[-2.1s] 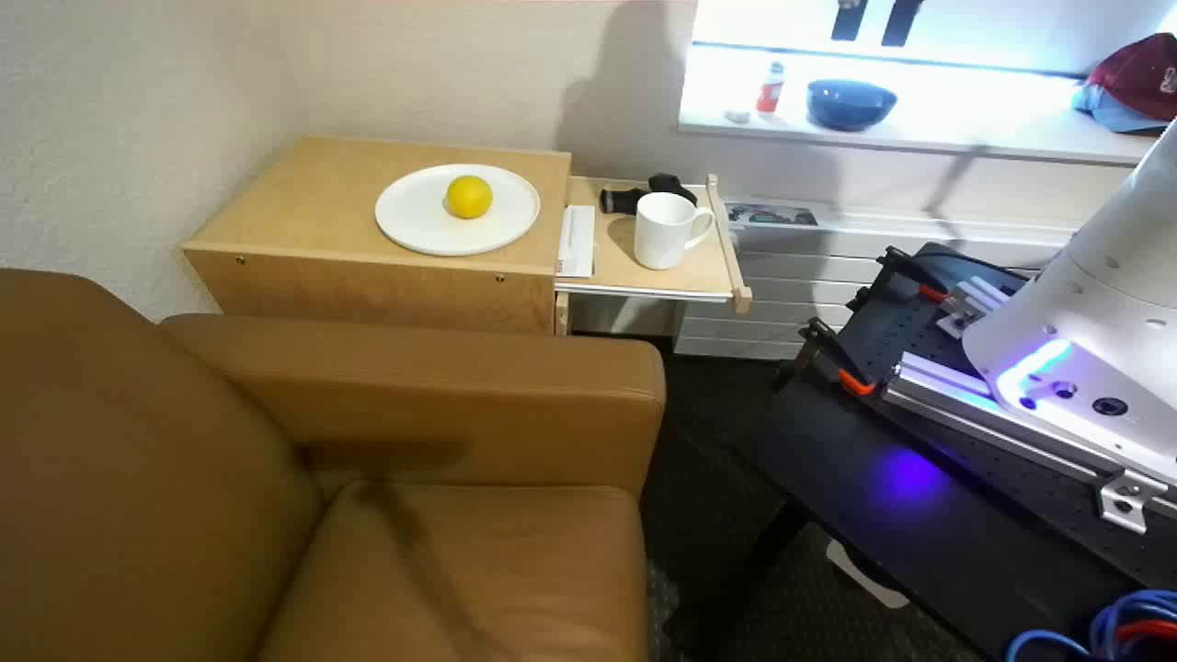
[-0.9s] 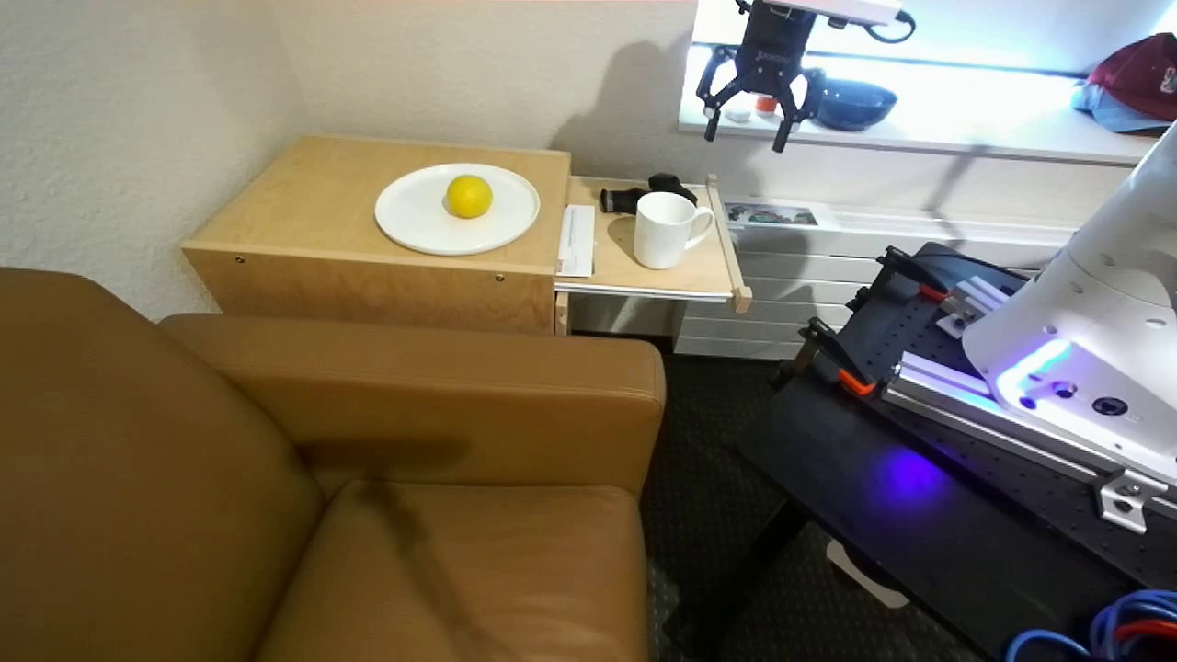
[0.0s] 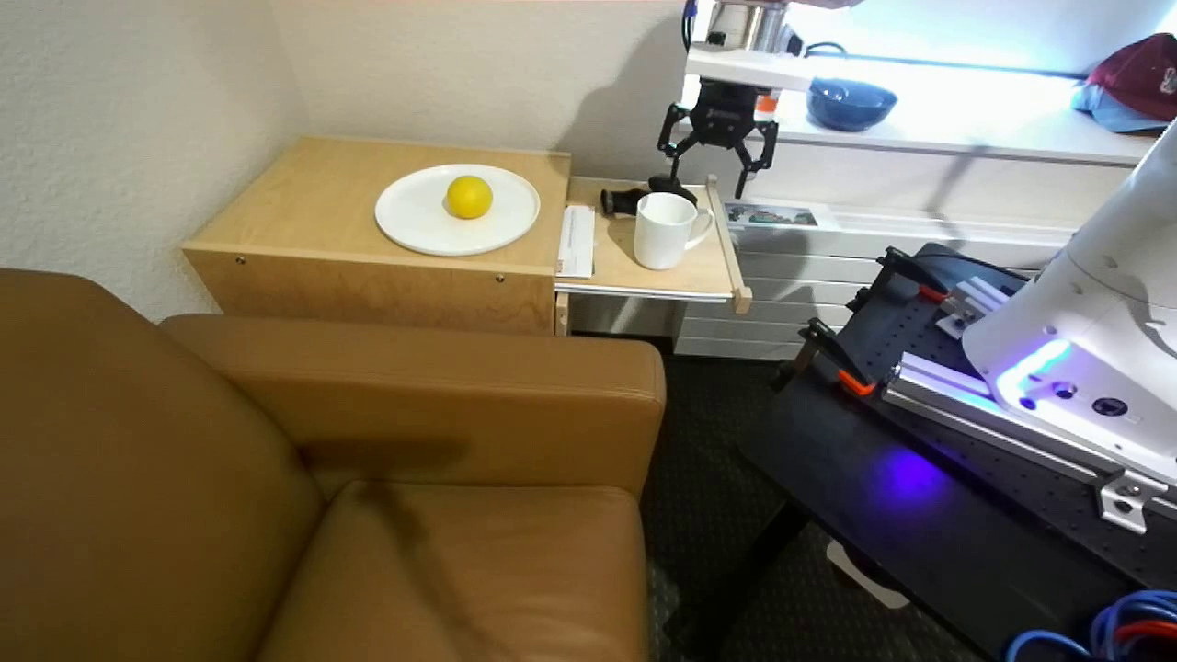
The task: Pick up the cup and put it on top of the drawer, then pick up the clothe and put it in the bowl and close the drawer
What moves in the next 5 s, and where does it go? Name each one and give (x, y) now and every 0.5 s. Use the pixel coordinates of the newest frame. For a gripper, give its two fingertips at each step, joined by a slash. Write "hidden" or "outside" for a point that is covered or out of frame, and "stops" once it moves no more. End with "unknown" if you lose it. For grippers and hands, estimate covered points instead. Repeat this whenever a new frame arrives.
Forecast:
white mug: (668, 230) (668, 230) (668, 230) (668, 230) (667, 230) (665, 212) (662, 122) (647, 121) (623, 121) (594, 111) (558, 125)
gripper: (736, 194)/(676, 184) (718, 217)/(663, 204) (719, 224)/(665, 211) (719, 239)/(668, 226) (703, 242)/(680, 235) (688, 226)/(684, 225) (693, 121)/(689, 120) (694, 125)/(690, 124) (619, 103)/(616, 102) (612, 112)/(609, 111) (570, 132)/(568, 131)

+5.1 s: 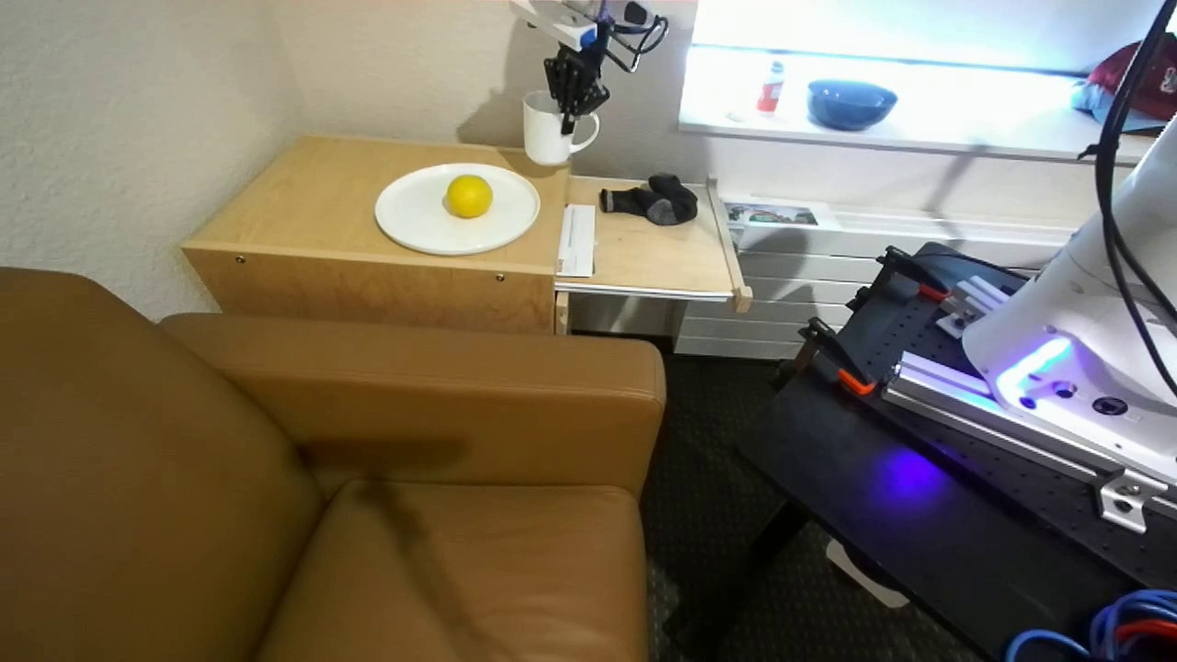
white mug: (554, 127) (549, 133) (546, 138) (543, 141) stops
gripper: (566, 134)/(564, 132) (563, 143)/(561, 142) (553, 147)/(552, 145) (550, 146)/(548, 145) (545, 134)/(542, 132) (550, 141)/(539, 133) (568, 64)/(539, 45) (700, 60)/(660, 63) (731, 110)/(695, 116) (681, 170)/(668, 164) (672, 184)/(667, 174)

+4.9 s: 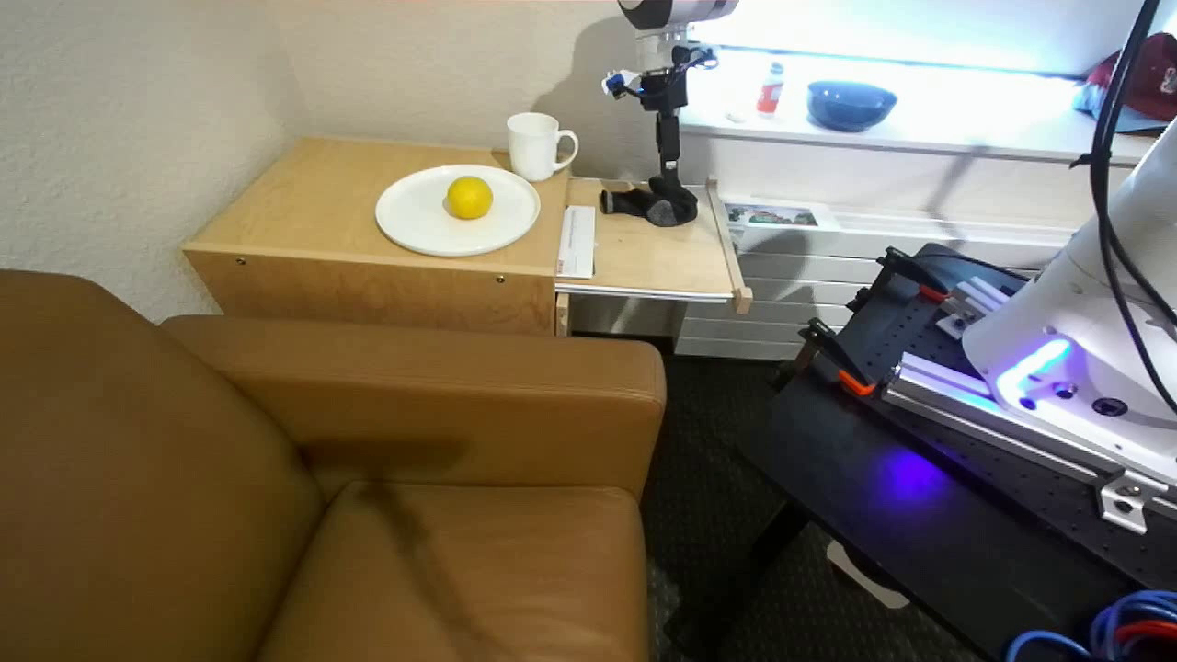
black and grey sock: (653, 200) (653, 201) (655, 202) (652, 202) (657, 184) (744, 115) (787, 72) (816, 65) (827, 75) (839, 85) (849, 94)
gripper: (672, 184)/(666, 175) (671, 202)/(674, 190) (671, 219)/(678, 207) (672, 217)/(675, 212) (679, 183)/(679, 182) (770, 106)/(768, 105) (810, 69)/(808, 68) (843, 62)/(844, 61) (896, 51)/(899, 50) (878, 74)/(882, 74) (867, 81)/(872, 81)

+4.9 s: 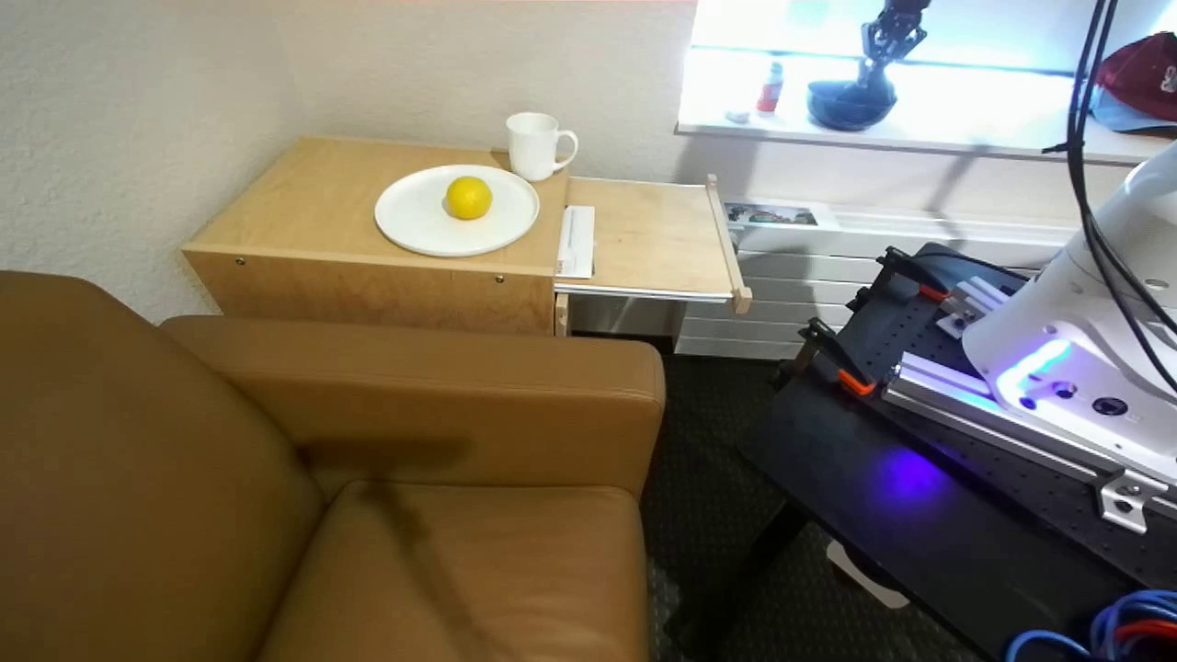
gripper: (869, 82)/(875, 82) (834, 87)/(851, 90) (870, 55)/(908, 55) (891, 32)/(920, 31) (907, 60)/(915, 55) (919, 46)/(920, 40) (864, 139)/(862, 128) (827, 198)/(845, 178) (816, 203)/(840, 186) (768, 230)/(804, 219) (759, 244)/(794, 231)

